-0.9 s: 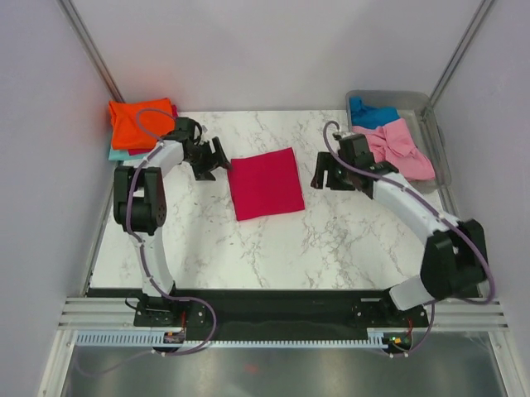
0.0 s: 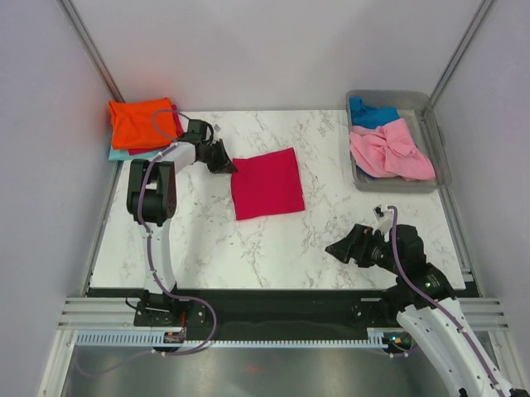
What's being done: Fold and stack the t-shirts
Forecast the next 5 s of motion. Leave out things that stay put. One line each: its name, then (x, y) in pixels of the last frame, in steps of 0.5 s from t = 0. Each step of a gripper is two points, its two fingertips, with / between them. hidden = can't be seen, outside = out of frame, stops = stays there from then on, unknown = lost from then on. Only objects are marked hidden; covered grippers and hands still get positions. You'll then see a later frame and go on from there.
folded crimson t-shirt: (266, 184) (233, 167) (190, 138) (168, 117) (163, 114) (157, 115) (147, 121) (144, 125) stops
robot's left gripper: (237, 171)/(237, 171) (206, 141)/(206, 141) (178, 111)/(178, 111) (145, 85)/(145, 85) (152, 86)/(152, 86) (131, 83)/(131, 83) (117, 98)/(117, 98) (104, 110)/(116, 106) (101, 125)/(124, 115) (142, 138)/(165, 125) (175, 174)/(200, 171)
robot's right gripper: (326, 249)/(342, 251) (324, 247)/(335, 250) (297, 243)/(323, 241) (302, 239)/(329, 236) (305, 236)/(331, 235) stops

